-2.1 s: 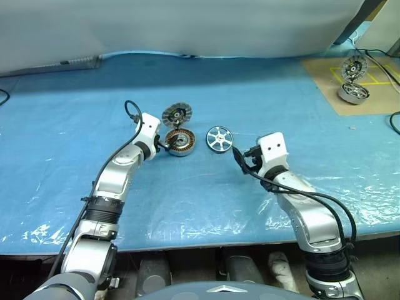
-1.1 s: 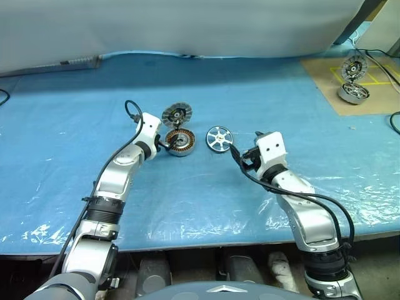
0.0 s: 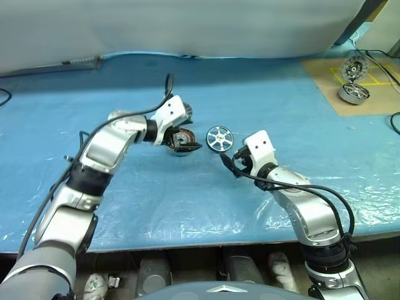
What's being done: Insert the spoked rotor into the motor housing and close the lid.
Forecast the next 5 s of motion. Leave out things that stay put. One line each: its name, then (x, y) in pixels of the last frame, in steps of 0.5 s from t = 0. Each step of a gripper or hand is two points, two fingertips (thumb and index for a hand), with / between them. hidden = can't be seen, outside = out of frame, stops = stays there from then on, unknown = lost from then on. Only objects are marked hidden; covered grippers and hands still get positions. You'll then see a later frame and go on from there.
round finned housing lid: (177, 115) hidden hidden (181, 116) (185, 117) (189, 119) stops
left gripper: (193, 122)/(202, 146) (191, 128)/(192, 147) (186, 133)/(181, 146) (186, 136)/(180, 149) (182, 136)/(172, 151) (181, 139)/(165, 162) (188, 133)/(169, 158) (186, 131)/(176, 150) (183, 128)/(176, 149) (178, 134)/(171, 158) (183, 137)/(176, 161)
right gripper: (220, 154)/(244, 140) (222, 157)/(247, 144) (225, 160)/(248, 148) (223, 160)/(246, 147) (221, 163)/(245, 150) (223, 164)/(246, 151) (223, 164)/(246, 151) (220, 163)/(243, 151) (213, 161)/(238, 151) stops

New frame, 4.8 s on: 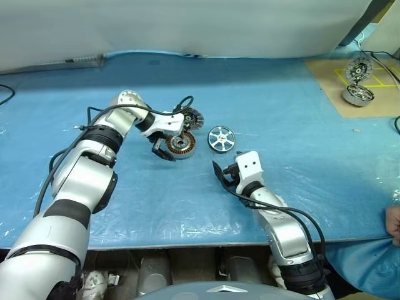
motor housing with copper coils: (181, 145) (181, 145) (179, 145) (172, 154) (171, 154) (170, 155) (169, 156) (179, 143) (186, 134) stops
round finned housing lid: (189, 119) (189, 119) (187, 119) (178, 126) (177, 126) (175, 127) (174, 127) (184, 114) (190, 107) stops
left gripper: (182, 137)/(176, 161) (184, 137)/(176, 163) (183, 137)/(177, 159) (176, 149)/(169, 166) (176, 146)/(170, 167) (175, 143)/(172, 168) (174, 143)/(176, 170) (159, 157)/(171, 180) (163, 148)/(175, 171) (177, 119)/(177, 143) (186, 127)/(179, 149)
right gripper: (212, 161)/(237, 152) (214, 163)/(239, 153) (215, 162)/(239, 153) (214, 159)/(238, 150) (213, 160)/(237, 151) (212, 161)/(236, 151) (213, 164)/(237, 154) (220, 167)/(243, 156) (218, 166)/(242, 155) (216, 161)/(239, 150) (216, 162)/(240, 152)
human hand: (394, 242)/(390, 232) (394, 242)/(390, 232) (392, 242)/(389, 231) (391, 239)/(387, 229) (336, 196)/(333, 185) (281, 152)/(279, 140) (202, 129)/(193, 114) (188, 117)/(186, 102) (236, 104)/(234, 109) (392, 235)/(394, 224) (395, 242)/(396, 230)

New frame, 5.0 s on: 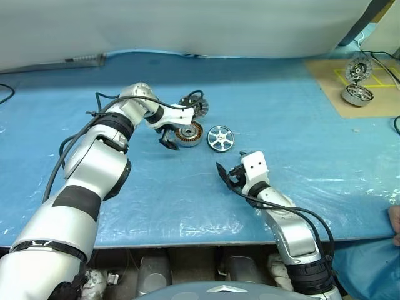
motor housing with copper coils: (188, 134) (191, 134) (192, 132) (194, 128) (188, 131) (180, 147) (176, 162) stops
round finned housing lid: (193, 107) (196, 106) (197, 106) (200, 104) (195, 108) (189, 123) (185, 133) (184, 136) (183, 139) stops
left gripper: (186, 127)/(179, 149) (194, 128)/(186, 146) (196, 129)/(188, 148) (196, 124)/(189, 139) (190, 126)/(183, 141) (181, 140)/(172, 158) (180, 155)/(169, 174) (184, 153)/(177, 175) (187, 151)/(185, 175) (187, 149)/(191, 174) (174, 162)/(179, 187)

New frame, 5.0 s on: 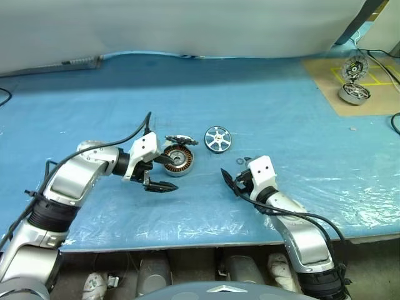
small dark ring washer: (240, 161) (238, 161) (238, 161) hidden hidden hidden hidden hidden hidden (176, 157) (176, 157)
left gripper: (174, 162)/(179, 187) (173, 154)/(186, 176) (159, 156)/(176, 174) (156, 162)/(173, 179) stops
right gripper: (221, 168)/(244, 157) (231, 166)/(256, 157) (223, 161)/(246, 156) (236, 167)/(244, 164) (210, 159)/(214, 156) (188, 157)/(191, 154) (178, 158)/(181, 156) (175, 159)/(178, 157) (172, 160)/(177, 155) (176, 157)/(180, 154) (182, 158)/(184, 155)

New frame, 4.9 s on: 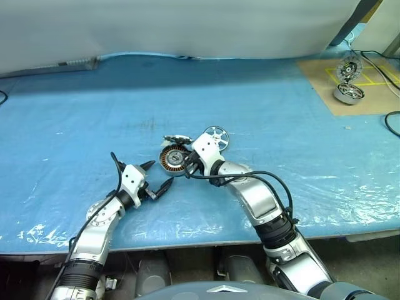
right gripper: (182, 157)/(185, 154) (178, 158)/(181, 156) (175, 159)/(178, 157) (175, 160)/(177, 157) (181, 154)/(184, 152) (174, 156)/(177, 154) (174, 159)/(177, 157) (176, 160)/(179, 157) (177, 159)/(180, 156) (194, 159)/(198, 156) (211, 152)/(220, 147)

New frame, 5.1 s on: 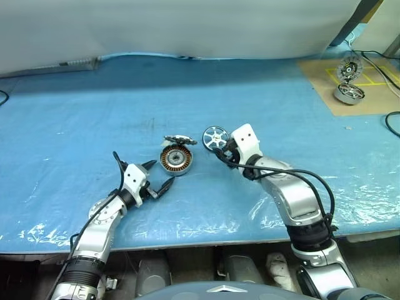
silver spoked rotor: (216, 139) (216, 139) (216, 139) (215, 139) (214, 136) (232, 141) (214, 165) (181, 157) (180, 151) (180, 156) (178, 157)
right gripper: (213, 149)/(223, 144) (204, 138)/(213, 132) (207, 135)/(213, 130) (208, 137)/(213, 134) (208, 133)/(212, 130) (229, 142)/(232, 138) (213, 168)/(216, 161) (181, 162)/(183, 156) (180, 156)/(182, 150) (180, 160)/(183, 154) (179, 157)/(184, 151)

